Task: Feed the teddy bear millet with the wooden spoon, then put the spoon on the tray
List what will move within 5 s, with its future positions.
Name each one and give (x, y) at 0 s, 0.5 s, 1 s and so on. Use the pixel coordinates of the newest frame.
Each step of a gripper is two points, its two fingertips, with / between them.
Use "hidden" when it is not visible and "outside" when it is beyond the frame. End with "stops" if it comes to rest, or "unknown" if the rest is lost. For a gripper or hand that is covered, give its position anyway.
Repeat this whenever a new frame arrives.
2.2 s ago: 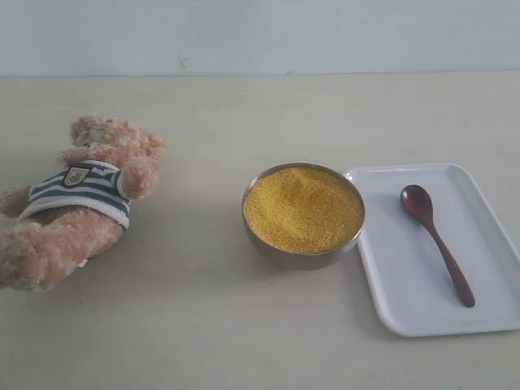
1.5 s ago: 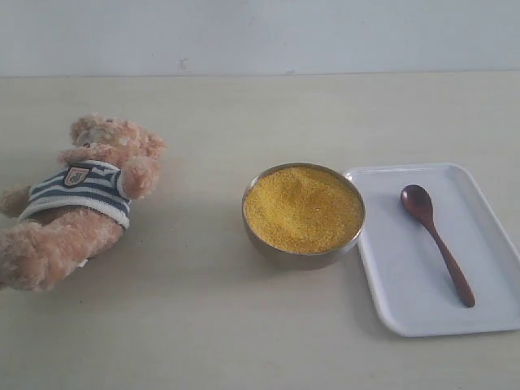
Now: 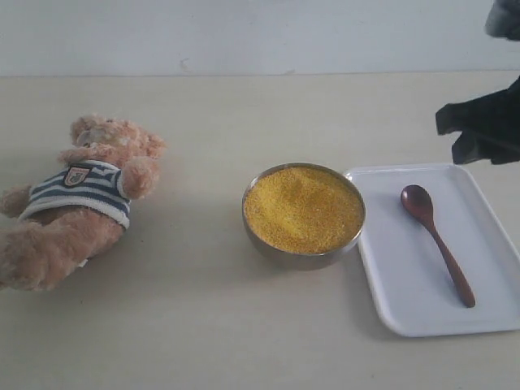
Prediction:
dark wooden spoon: (436, 240) (436, 240) (436, 240) (436, 240) (441, 239) (450, 209) (464, 145) (430, 101) (386, 112) (357, 148) (381, 184)
robot's right gripper: (454, 157)/(491, 158) (431, 231)/(464, 227) (430, 266)/(481, 259) (434, 288)/(487, 284) (450, 287)/(477, 285) (459, 266)/(473, 265) (482, 199)/(496, 196) (511, 136)/(518, 122) (431, 119)/(431, 104) (422, 146)/(421, 131) (447, 176)/(444, 161)

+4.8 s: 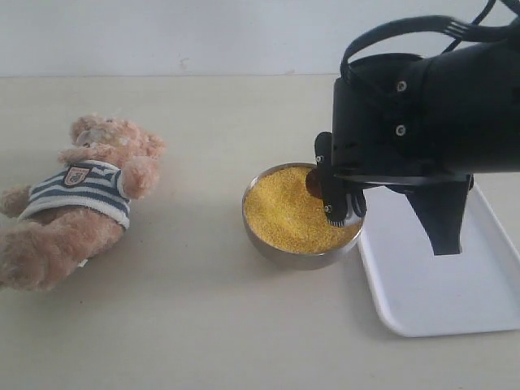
dark wooden spoon: (383, 180) (378, 191) (373, 200) (370, 208) (367, 216) (364, 217) (362, 214) (361, 213) (360, 220) stops
robot's right gripper: (446, 175)/(444, 160) (442, 187)/(439, 172) (425, 197)/(421, 183) (426, 210)/(421, 196) (427, 217)/(422, 202) (426, 223)/(423, 208) (426, 223)/(423, 208) (420, 224)/(419, 209) (423, 235)/(423, 221) (422, 239)/(422, 225) (422, 239)/(422, 225)

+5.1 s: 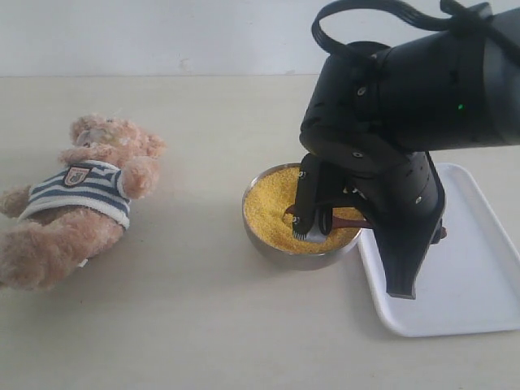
dark wooden spoon: (360, 223) (360, 223) (360, 223) (361, 220) (363, 214) (361, 204) (367, 204) (366, 195) (366, 196) (365, 197) (362, 202)
teddy bear in striped shirt: (78, 203) (78, 204) (78, 204) (65, 215) (62, 220) (61, 211) (74, 211) (84, 207) (95, 208) (107, 209) (107, 172)
robot's left gripper: outside (2, 150)/(68, 146) (33, 227)/(96, 220) (53, 255)/(95, 248) (50, 249)/(73, 251) (32, 236)/(56, 240) (50, 247)/(72, 257) (65, 224)/(85, 235) (85, 235)/(104, 245) (96, 231)/(110, 246) (89, 186)/(99, 205)
robot's right gripper: (422, 239)/(422, 225) (422, 239)/(422, 225) (422, 240)/(422, 225) (422, 240)/(422, 226) (422, 242)/(423, 227) (421, 227)/(424, 213) (425, 232)/(428, 219) (426, 223)/(430, 210) (426, 223)/(430, 210) (426, 223)/(430, 210) (421, 230)/(425, 217)

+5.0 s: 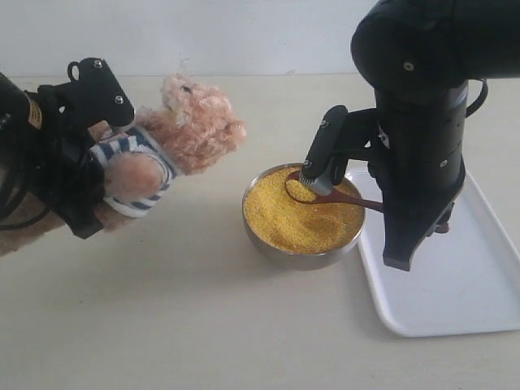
dark wooden spoon: (362, 202) (356, 184) (354, 185) (359, 181) (366, 160) (352, 126) (335, 106) (322, 107) (317, 110) (312, 112) (304, 103)
teddy bear in striped shirt: (106, 169) (106, 170) (114, 169) (124, 169) (138, 167) (150, 168) (156, 171) stops
robot's left gripper: (88, 181)/(99, 200) (88, 182)/(98, 200) (102, 192)/(109, 212) (106, 181)/(114, 201) (117, 177)/(124, 197) (144, 181)/(149, 201) stops
robot's right gripper: (421, 230)/(425, 217) (415, 212)/(420, 199) (414, 211)/(418, 197) (413, 213)/(417, 199) (427, 191)/(432, 179) (413, 174)/(419, 162) (389, 137)/(396, 126) (369, 147)/(376, 136) (365, 150)/(372, 139) (363, 150)/(371, 140) (361, 154)/(369, 143)

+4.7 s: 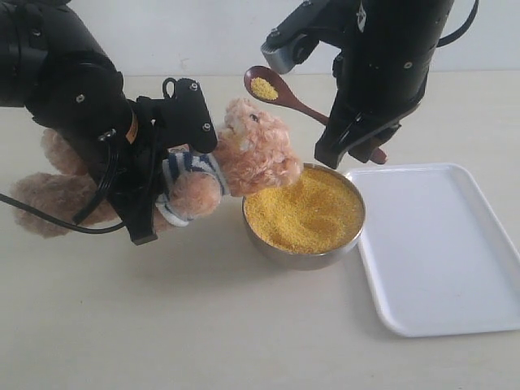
dark wooden spoon: (311, 112) (300, 98) (291, 95) (284, 106) (279, 115) (280, 115) (273, 118) (273, 111) (275, 107) (276, 104) (274, 101)
robot's right gripper: (359, 153)/(368, 143) (355, 148)/(363, 138) (330, 145)/(338, 135) (320, 157)/(328, 147) (324, 154)/(332, 143) (329, 147)/(336, 135) (323, 145)/(329, 133) (326, 134)/(331, 121) (330, 132)/(334, 118) (335, 121)/(338, 107) (329, 111)/(331, 97)

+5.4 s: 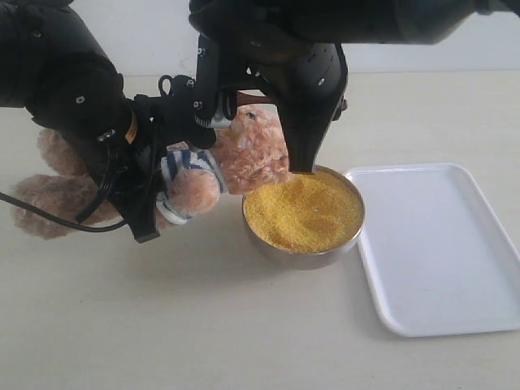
dark wooden spoon: (266, 100) (274, 103) (276, 98) (277, 91) (279, 84) (281, 81) (283, 96) (291, 103) (327, 80) (356, 152) (377, 182)
teddy bear in striped shirt: (156, 171) (156, 171) (156, 171) (156, 171) (155, 171) (155, 170) (152, 168) (149, 166) (147, 165) (142, 165) (131, 161)
robot's left gripper: (142, 180)/(148, 199) (141, 180)/(148, 199) (141, 180)/(148, 199) (141, 180)/(148, 199) (141, 180)/(148, 200) (141, 180)/(148, 200) (138, 176)/(145, 195) (135, 176)/(142, 195) (132, 175)/(140, 195) (127, 175)/(135, 194) (117, 172)/(125, 190)
robot's right gripper: (324, 111)/(325, 97) (336, 114)/(336, 100) (339, 101)/(339, 86) (340, 95)/(342, 80) (339, 102)/(341, 87) (343, 92)/(346, 76) (336, 87)/(337, 71) (357, 122)/(364, 109) (384, 126)/(392, 113) (414, 188)/(420, 175) (441, 205)/(446, 191)

